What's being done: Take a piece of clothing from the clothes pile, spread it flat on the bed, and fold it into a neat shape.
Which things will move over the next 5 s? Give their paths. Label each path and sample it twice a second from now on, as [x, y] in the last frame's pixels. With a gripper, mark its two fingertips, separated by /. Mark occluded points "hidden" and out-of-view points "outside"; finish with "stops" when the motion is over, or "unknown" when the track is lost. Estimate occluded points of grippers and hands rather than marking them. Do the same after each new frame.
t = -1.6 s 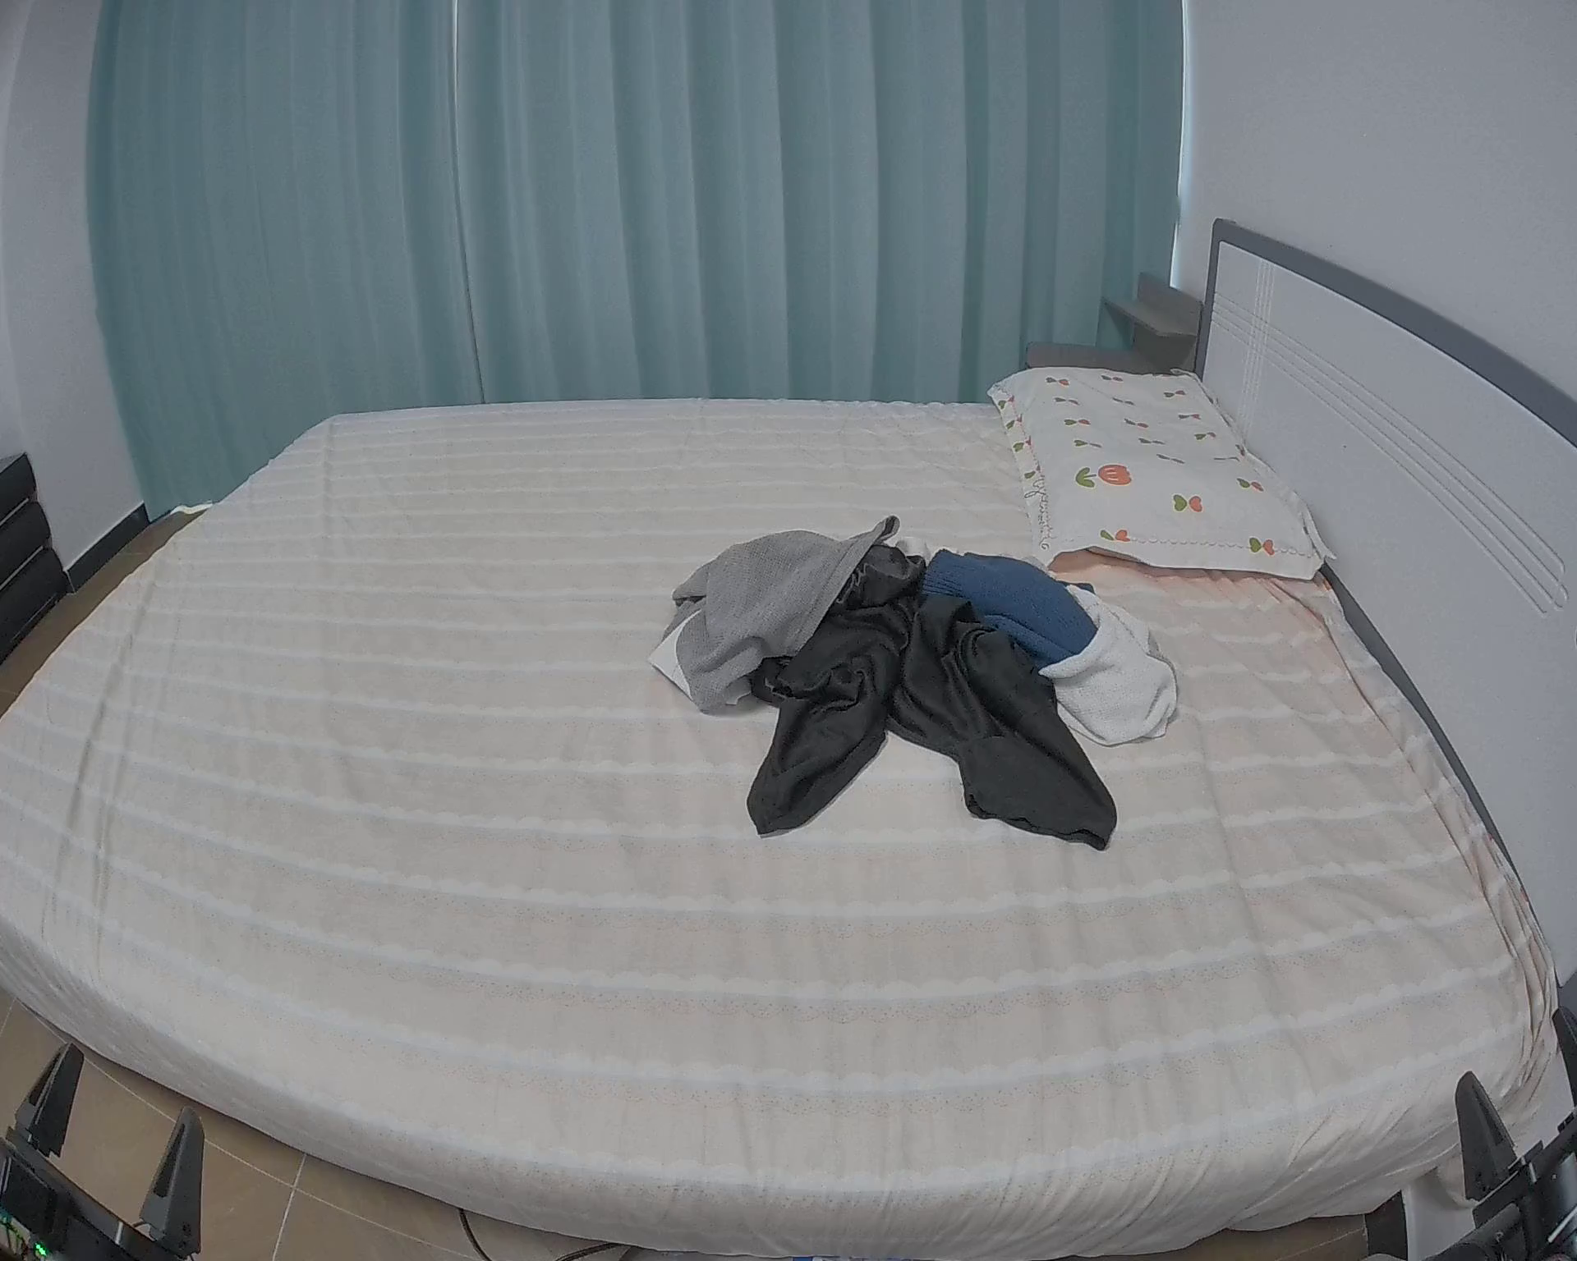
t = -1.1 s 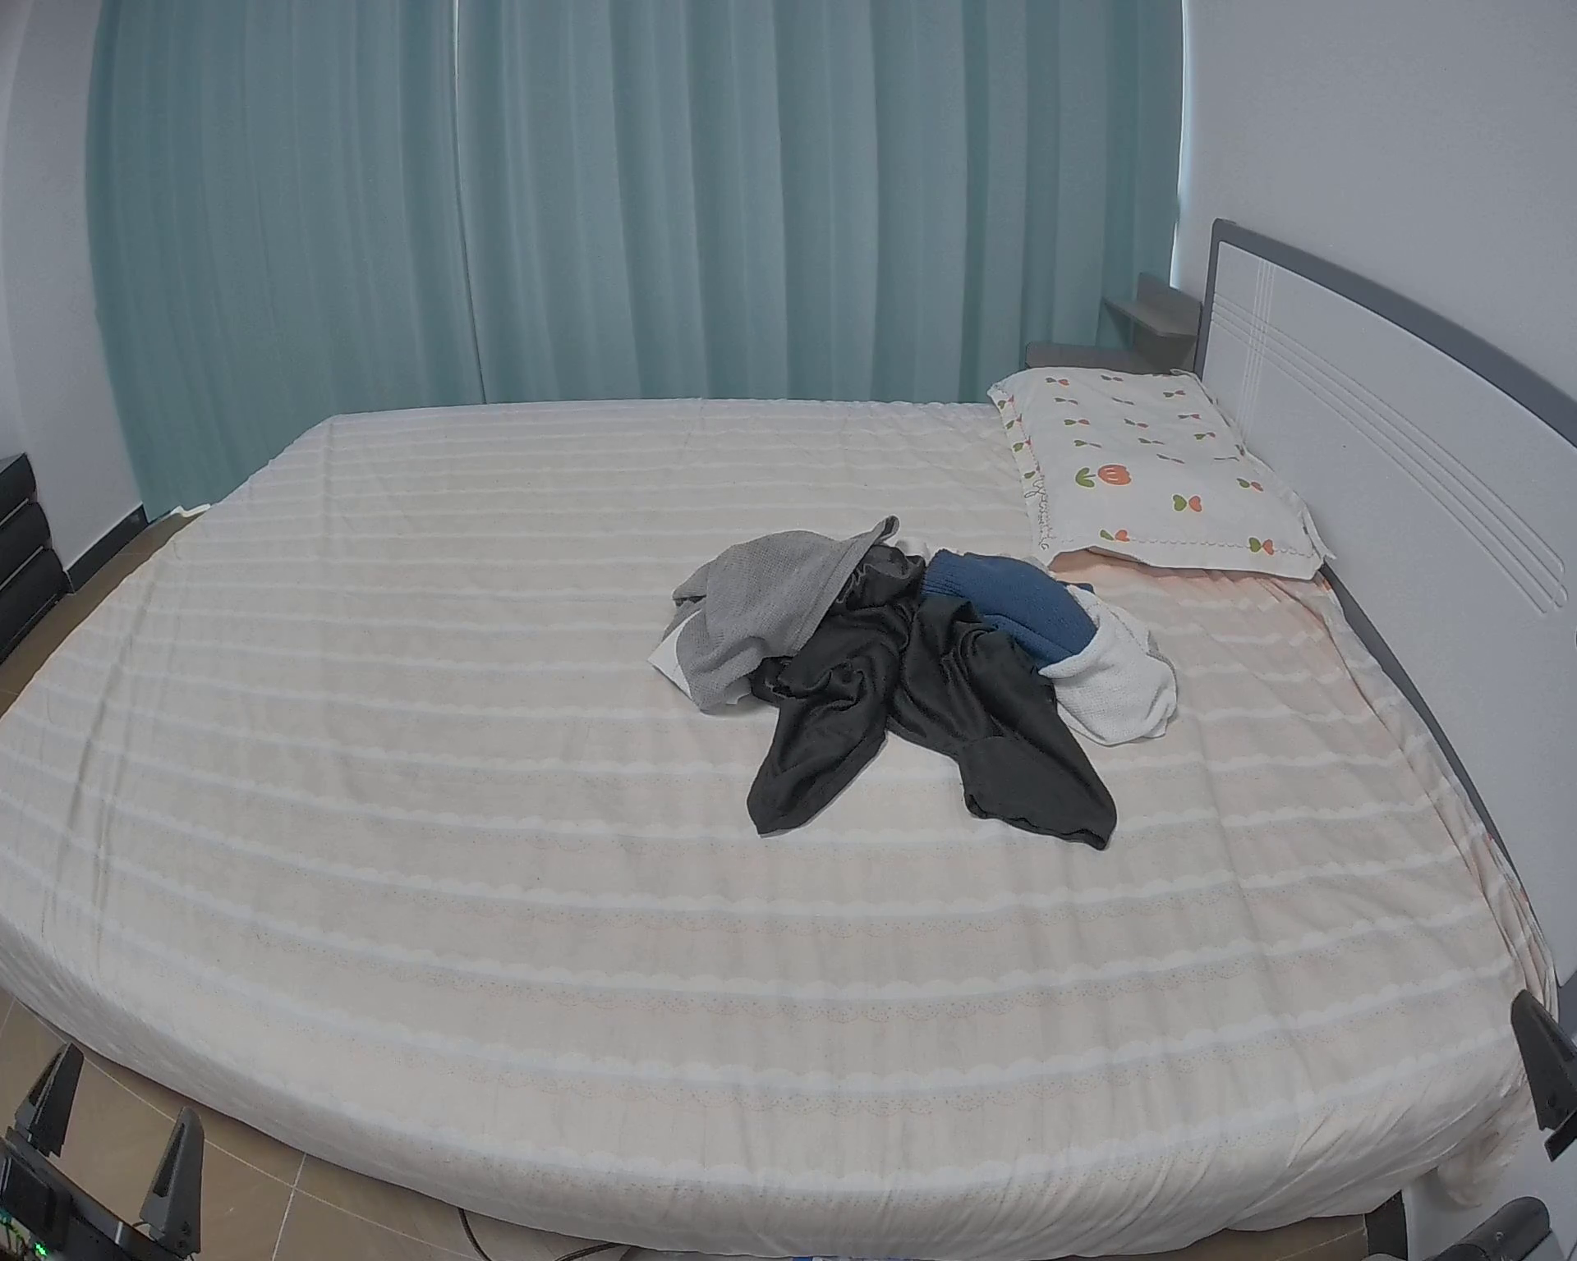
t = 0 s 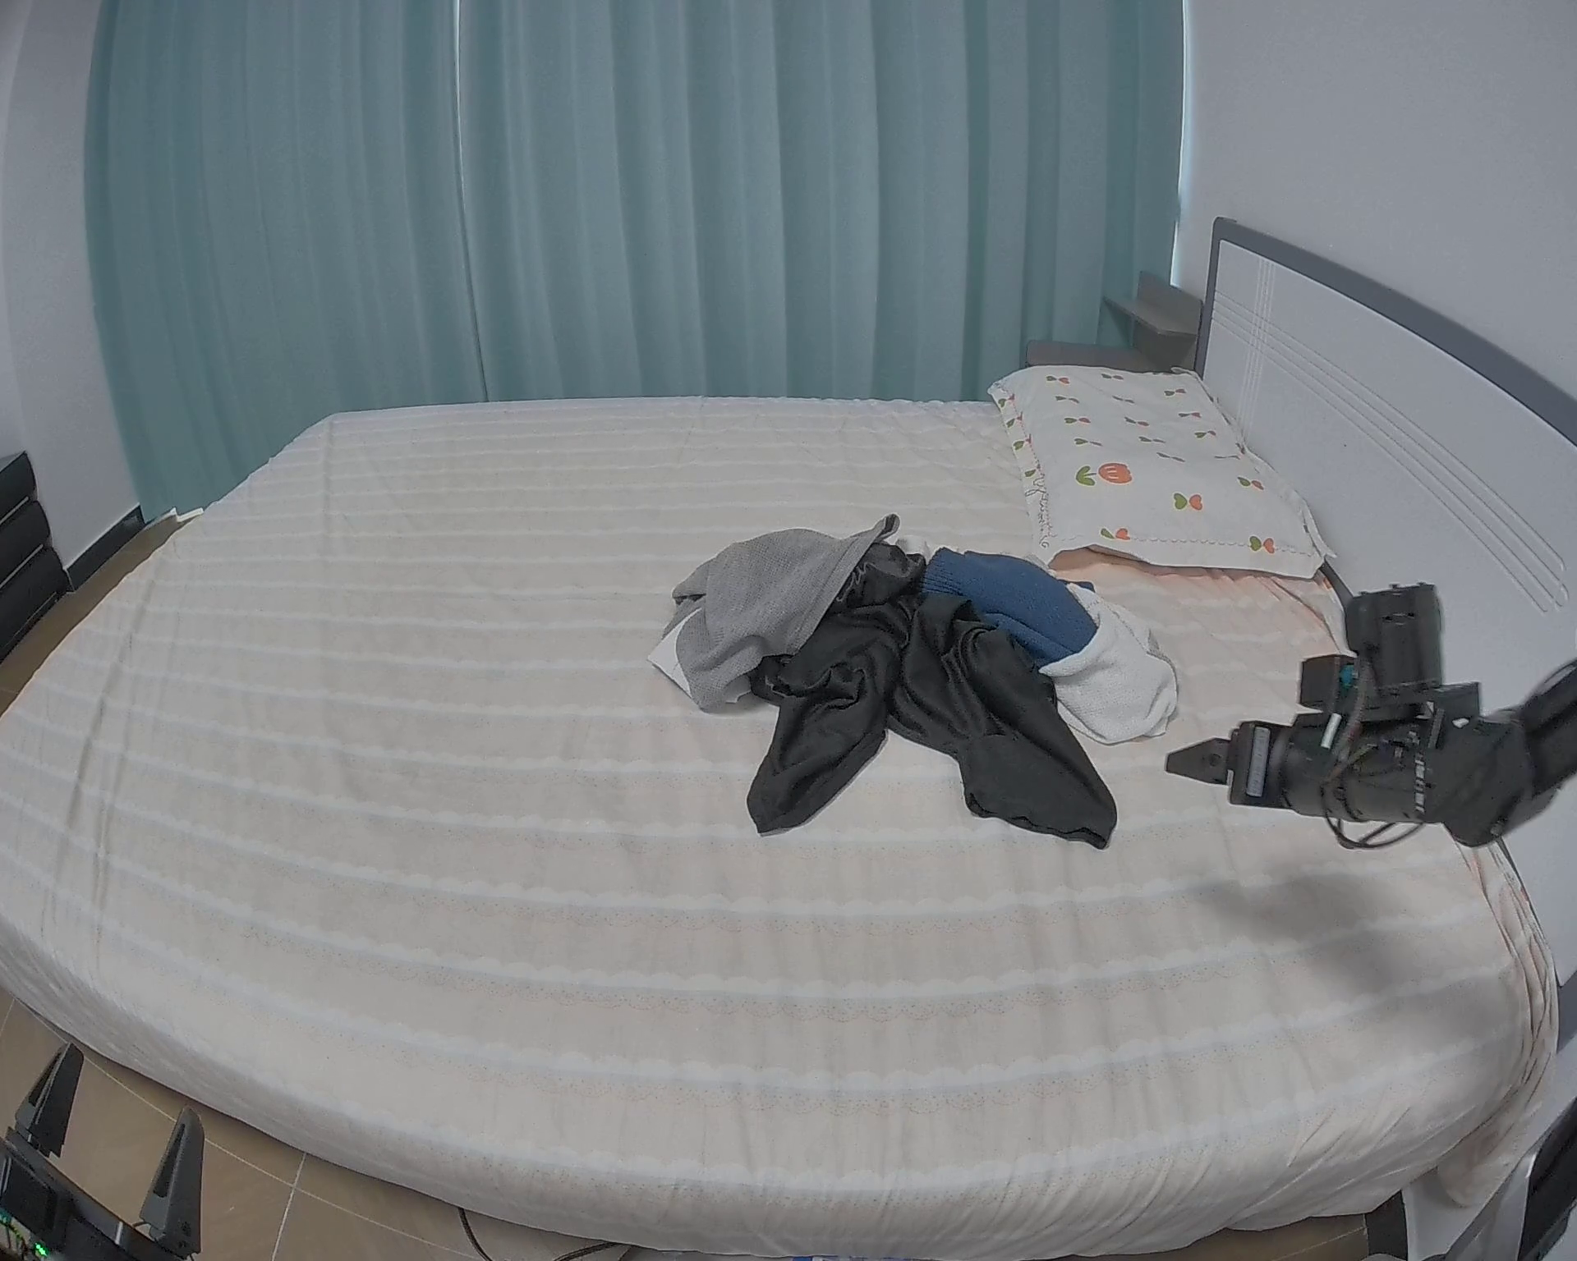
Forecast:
black T-shirt: [926, 707] [924, 706] [921, 705] [918, 706] [919, 715] [934, 720] [954, 709] [983, 709] [1003, 704] stops
robot's left gripper: [80, 1050]/[191, 1113] [80, 1050]/[192, 1113] [80, 1050]/[191, 1113] [80, 1050]/[192, 1113] [80, 1050]/[192, 1113] [80, 1050]/[192, 1113] [74, 1045]/[184, 1106] [63, 929]/[149, 999] [286, 864]/[396, 906] [534, 877]/[654, 913] [656, 862]/[768, 894]
robot's right gripper: [1153, 744]/[1247, 760] [1024, 742]/[1109, 775] [1019, 771]/[1078, 793] [1042, 782]/[1046, 784] [1041, 798]/[1045, 802] [1064, 735]/[1068, 739] [1099, 572]/[1102, 578] [1129, 536]/[1132, 543] [1145, 479]/[1147, 486] [1137, 454]/[1140, 461] [1120, 468]/[1123, 475]

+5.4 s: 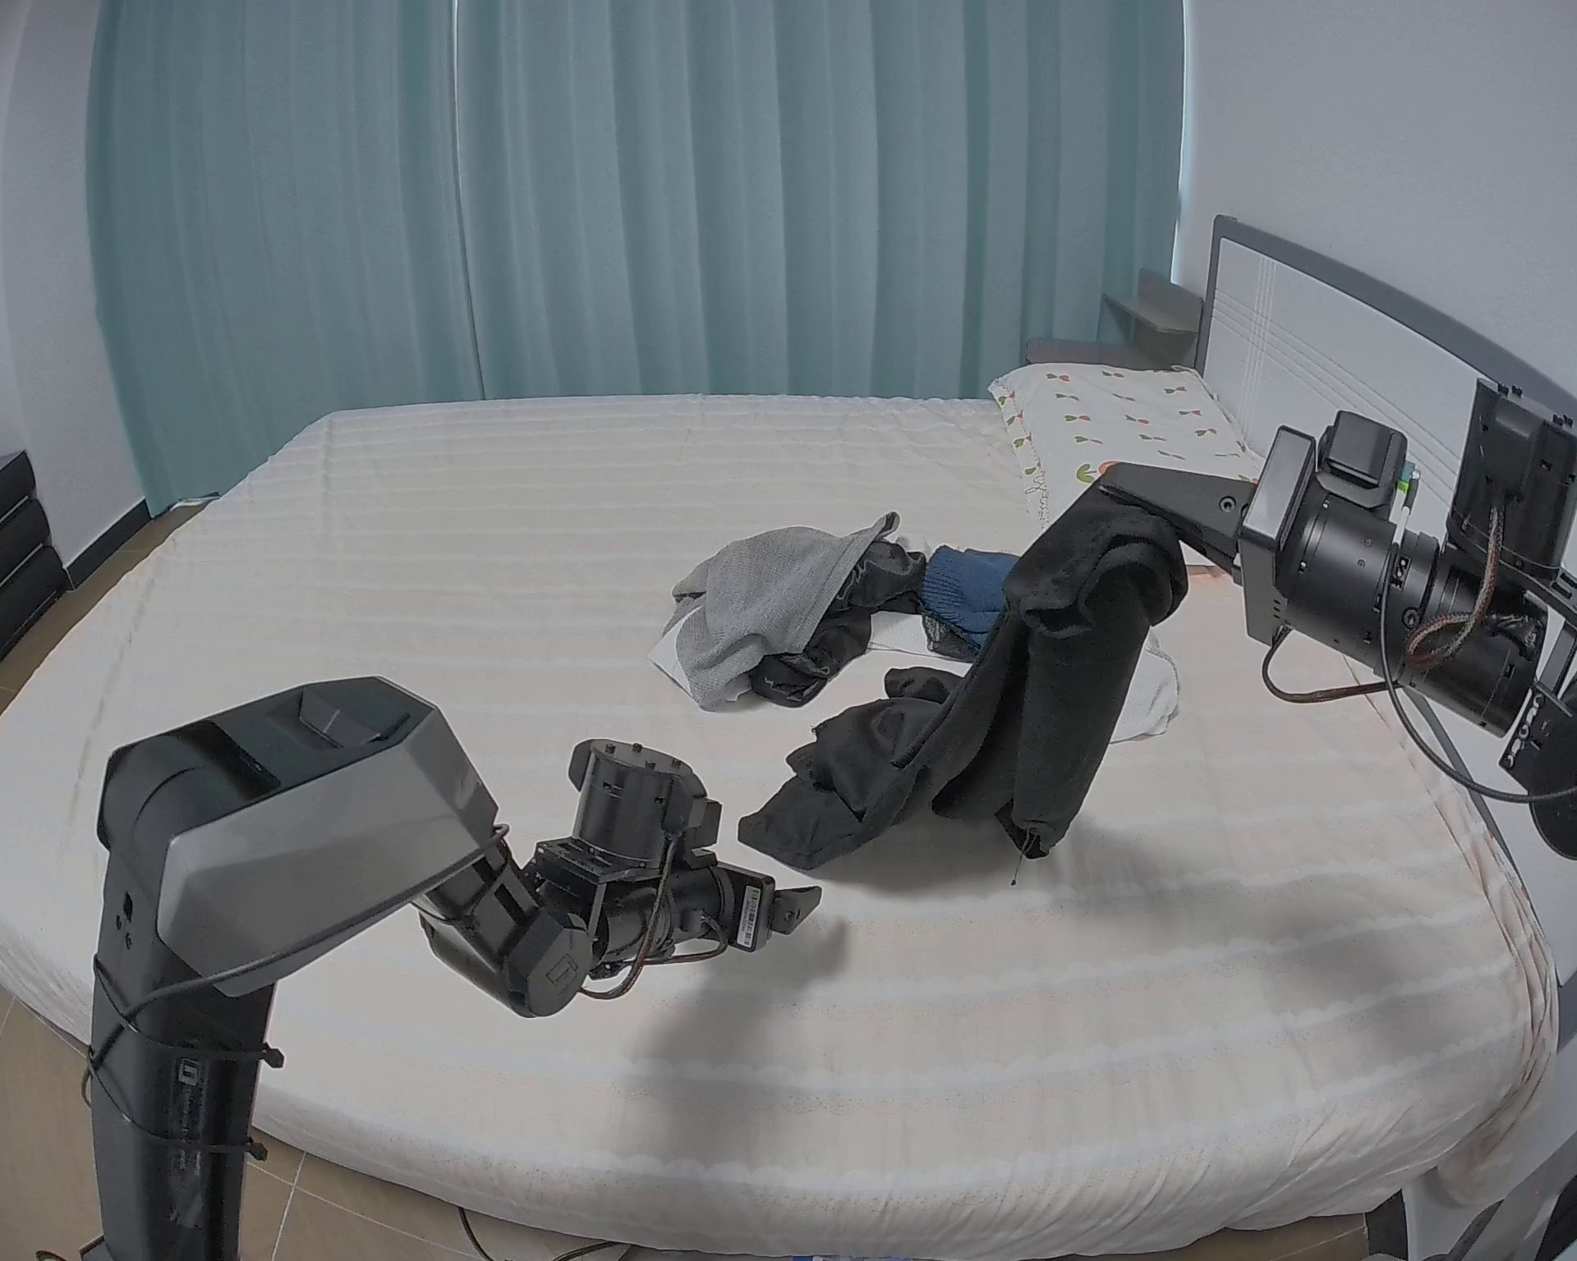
black T-shirt: [998, 697] [1003, 692] [998, 704] [981, 746] [936, 744] [920, 798] [907, 794] [902, 779] [901, 769] [900, 753] [914, 760]
robot's left gripper: [709, 859]/[815, 891] [730, 815]/[834, 839] [758, 830]/[764, 831] [705, 735]/[711, 733] [631, 625]/[637, 619] [634, 716]/[639, 711] [643, 736]/[649, 731] [638, 719]/[643, 714] [614, 693]/[619, 688] [584, 661]/[589, 655] [573, 650]/[578, 644]
robot's right gripper: [1119, 458]/[1121, 465] [1131, 445]/[1133, 452] [1131, 482]/[1134, 488] [1111, 490]/[1114, 495] [1141, 515]/[1144, 520] [1090, 628]/[1094, 633] [1092, 627]/[1096, 632] [1092, 630]/[1095, 635] [1111, 609]/[1115, 614] [1124, 563]/[1127, 569] [1122, 565]/[1125, 570]

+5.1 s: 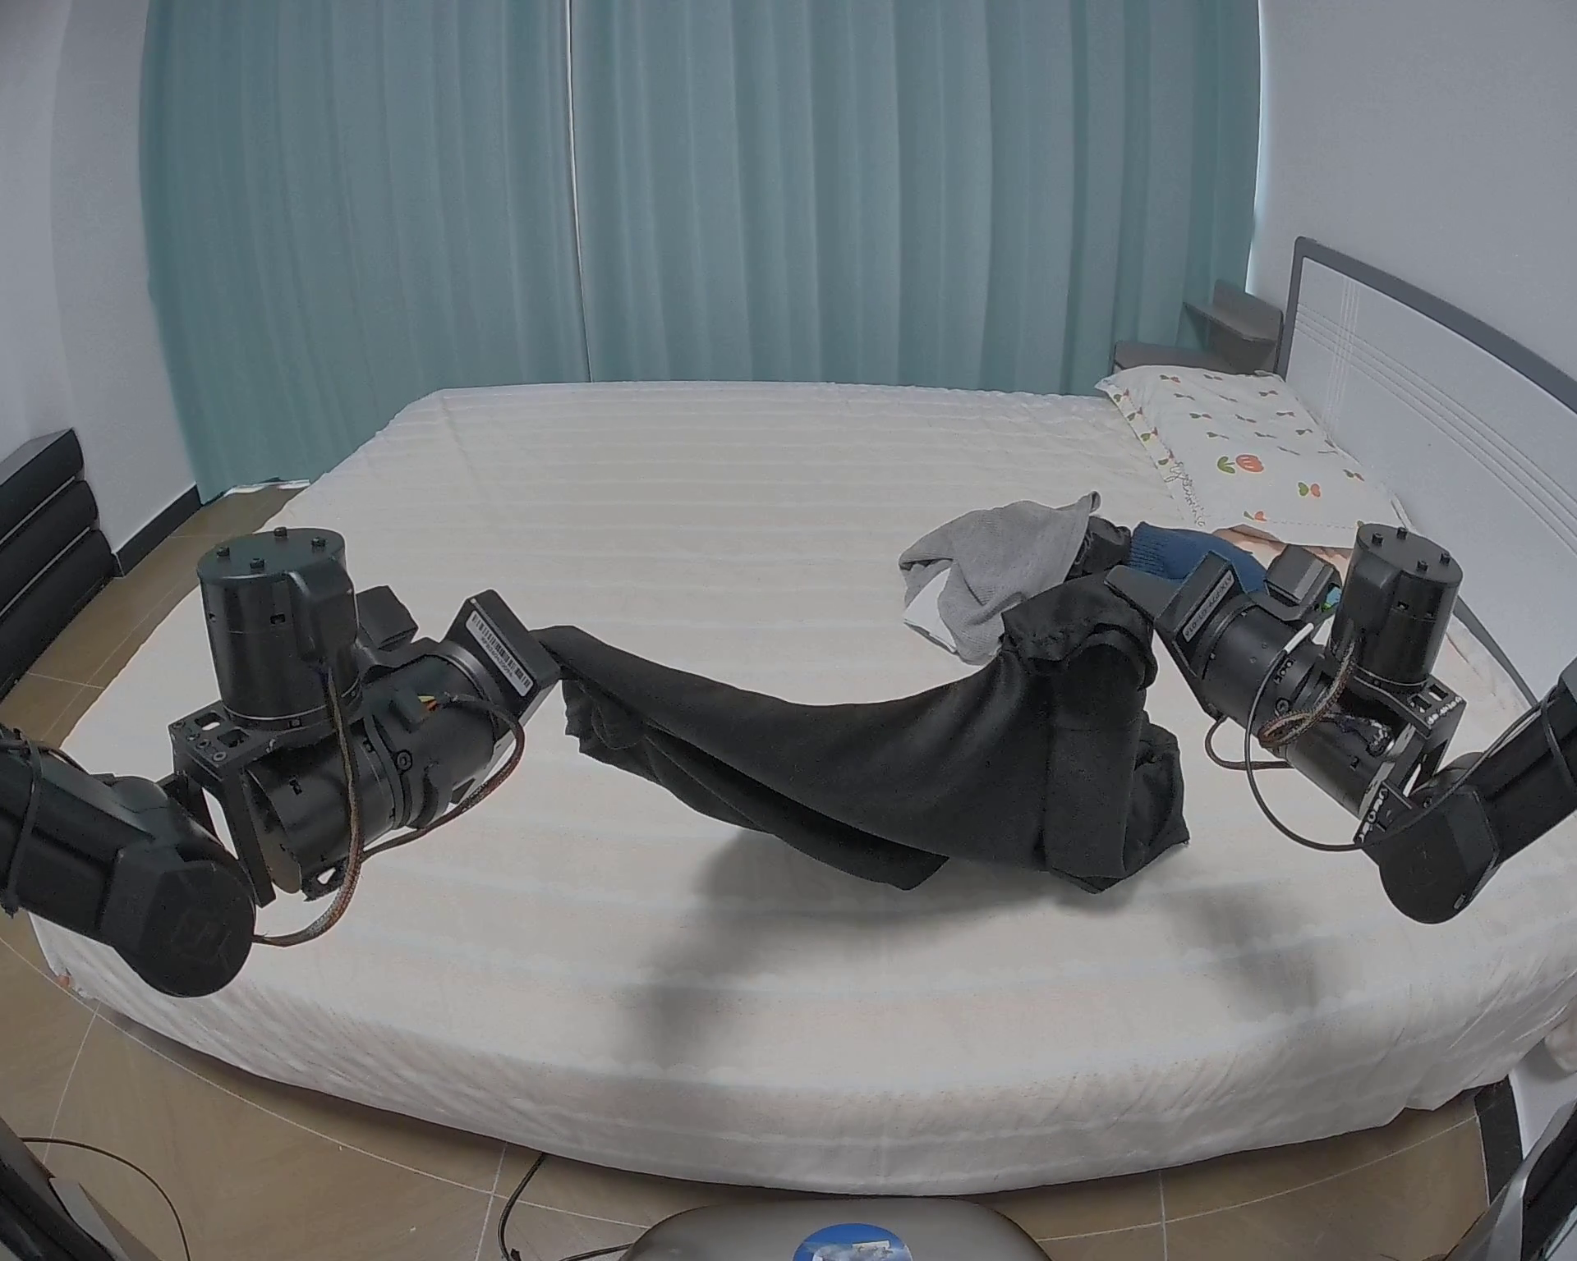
black T-shirt: [917, 761] [920, 769] [922, 776] [919, 791] [895, 802] [863, 760] [852, 664] [837, 704] [839, 789] [843, 848] [844, 886]
robot's left gripper: [572, 650]/[577, 643] [564, 643]/[569, 637] [557, 641]/[562, 635] [552, 655]/[556, 649] [514, 705]/[519, 699] [410, 610]/[414, 602] [415, 421]/[420, 412] [495, 512]/[499, 506] [552, 580]/[557, 575] [584, 656]/[588, 651] [569, 716]/[627, 658]
robot's right gripper: [1123, 564]/[1126, 569] [1123, 564]/[1127, 569] [1124, 565]/[1127, 570] [1121, 583]/[1124, 588] [1180, 626]/[1184, 631] [1335, 476]/[1337, 483] [1341, 214]/[1344, 222] [1185, 321]/[1189, 326] [1128, 430]/[1132, 435] [1092, 554]/[1096, 558] [1041, 595]/[1105, 652]

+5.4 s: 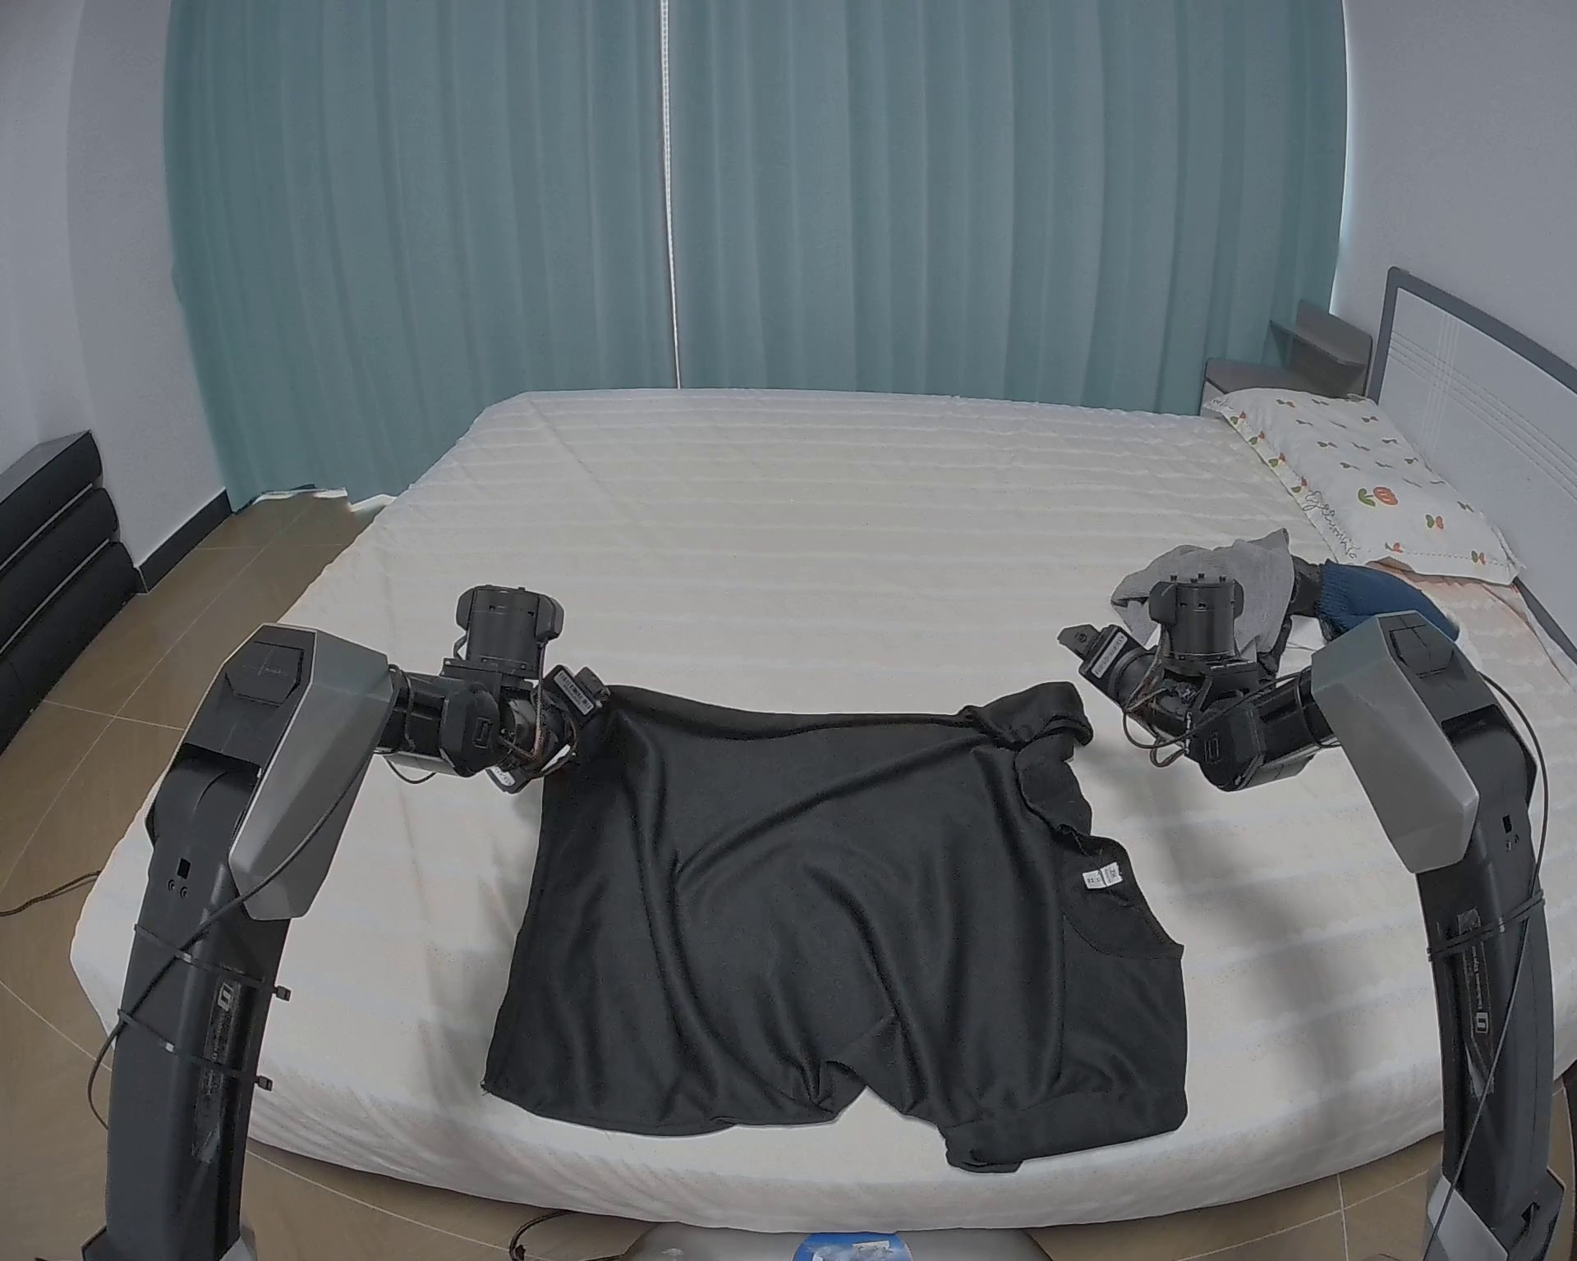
black T-shirt: [845, 916] [845, 916] [845, 916] [845, 916] [845, 916] [847, 913] [849, 909] [850, 906] [850, 906] [848, 894] [845, 829]
robot's left gripper: [528, 771]/[597, 704] [522, 791]/[586, 717] [515, 847]/[575, 763] [538, 856]/[589, 760] [538, 863]/[588, 766] [537, 860]/[587, 763] [534, 859]/[585, 763] [532, 860]/[583, 764] [531, 864]/[582, 768] [519, 899]/[572, 801] [512, 947]/[572, 854]
robot's right gripper: [1074, 630]/[1139, 687] [1079, 695]/[1146, 750] [1081, 748]/[1138, 766] [1080, 790]/[1104, 793] [1022, 801]/[1108, 802] [1070, 800]/[1075, 801] [1137, 747]/[1142, 748] [1168, 741]/[1172, 743] [1143, 728]/[1204, 760] [1142, 735]/[1203, 795] [1140, 762]/[1197, 834]

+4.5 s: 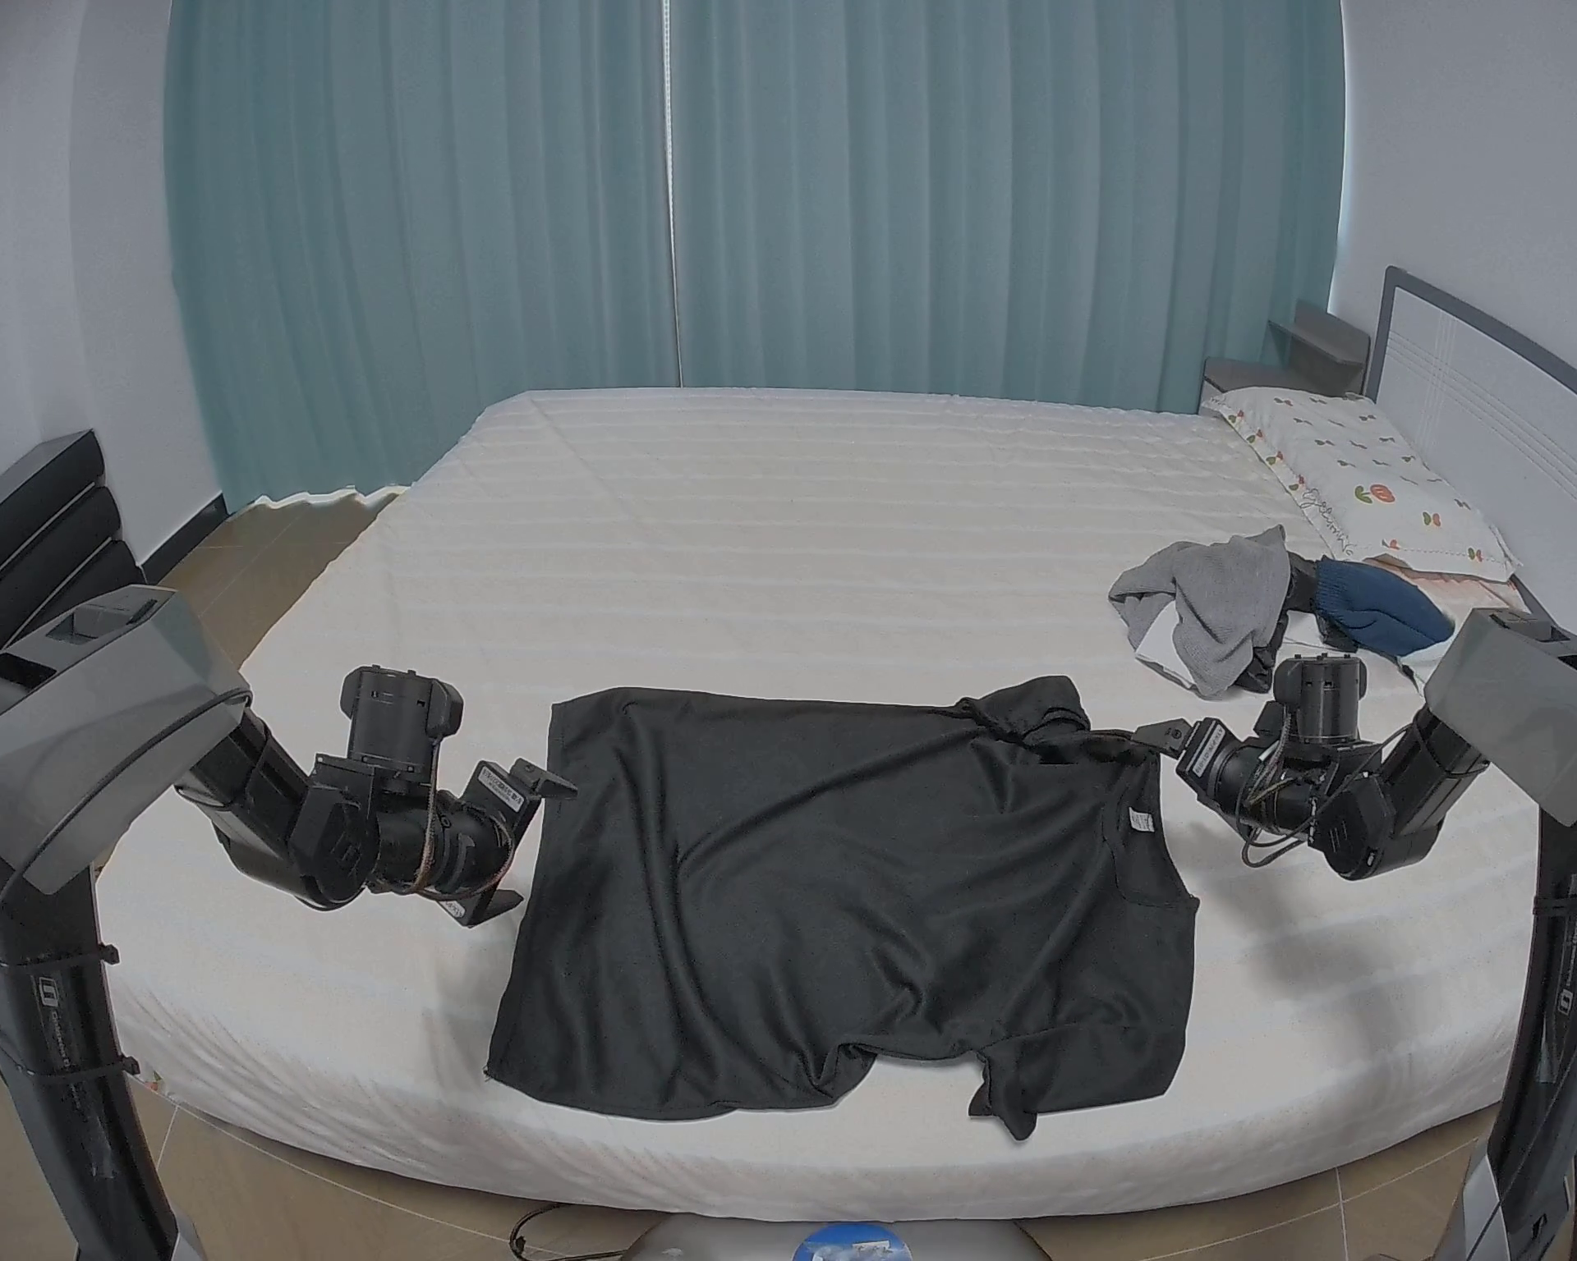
black T-shirt: [848, 894] [845, 829] [843, 808] [843, 808] [843, 807] [842, 804] [837, 796] [833, 784] [825, 765] stops
robot's left gripper: [519, 899]/[572, 801] [512, 947]/[572, 854] [497, 969]/[571, 891] [502, 968]/[582, 898] [529, 939]/[534, 935] [498, 894]/[503, 890] [484, 868]/[489, 863] [459, 820]/[464, 815] [443, 801]/[447, 796] [447, 812]/[451, 808] [448, 816]/[452, 811]
robot's right gripper: [1142, 735]/[1203, 795] [1140, 762]/[1197, 834] [1131, 782]/[1191, 851] [1121, 805]/[1187, 866] [1115, 834]/[1186, 888] [1109, 870]/[1179, 918] [1131, 861]/[1134, 863] [1116, 764]/[1119, 767] [1085, 705]/[1089, 708] [1036, 669]/[1081, 703] [1048, 709]/[1113, 761]

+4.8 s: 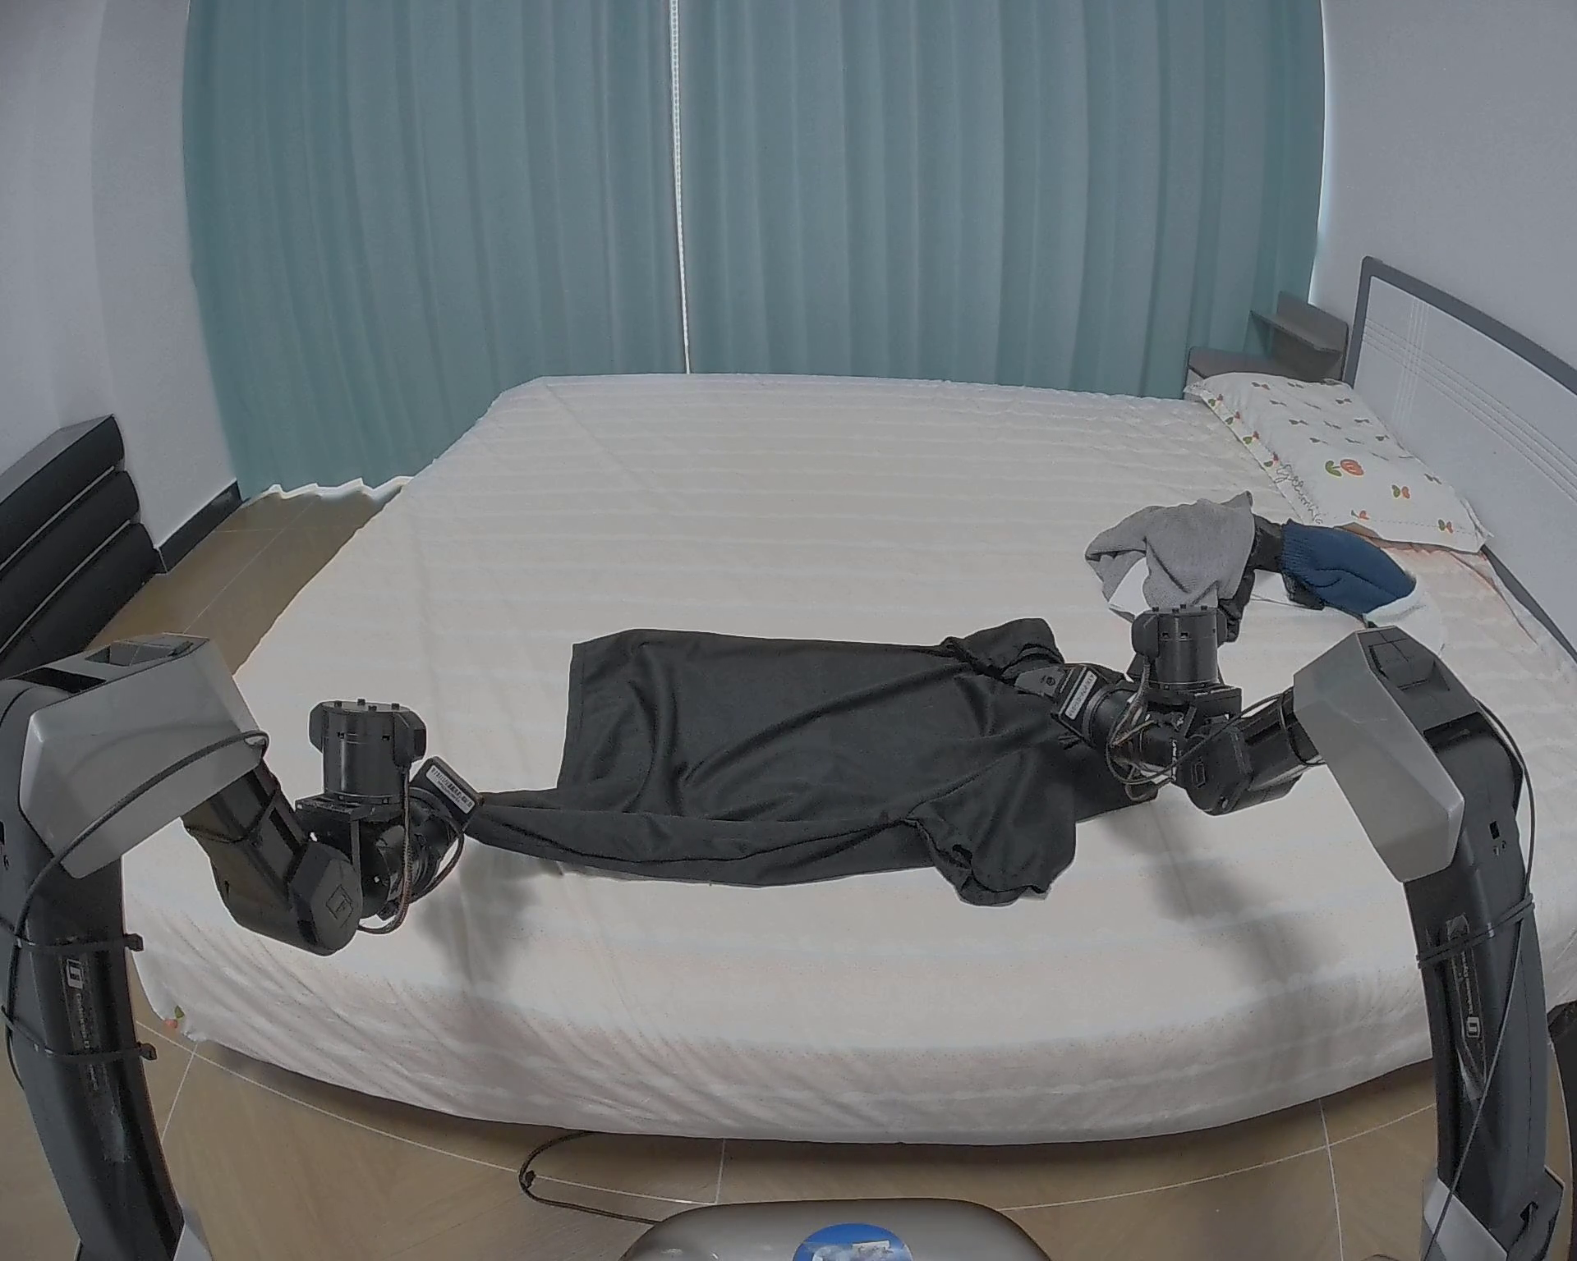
black T-shirt: [823, 764] [823, 764] [823, 764] [829, 769] [843, 800] [851, 834] [849, 843] [848, 845] [862, 849] [887, 857] [893, 903]
robot's left gripper: [448, 814]/[452, 809] [449, 821]/[452, 817] [451, 826]/[455, 822] [451, 838]/[455, 833] [450, 911]/[455, 908] [451, 982]/[457, 980] [425, 990]/[518, 960] [428, 941]/[520, 887] [424, 933]/[515, 878] [430, 926]/[519, 867] [433, 918]/[521, 859]
robot's right gripper: [1032, 675]/[1098, 726] [1064, 783]/[1129, 837] [1021, 815]/[1089, 863] [1098, 838]/[1101, 841] [1176, 944]/[1180, 946] [1203, 1031]/[1208, 1032] [1142, 944]/[1223, 966] [1109, 854]/[1186, 896] stops

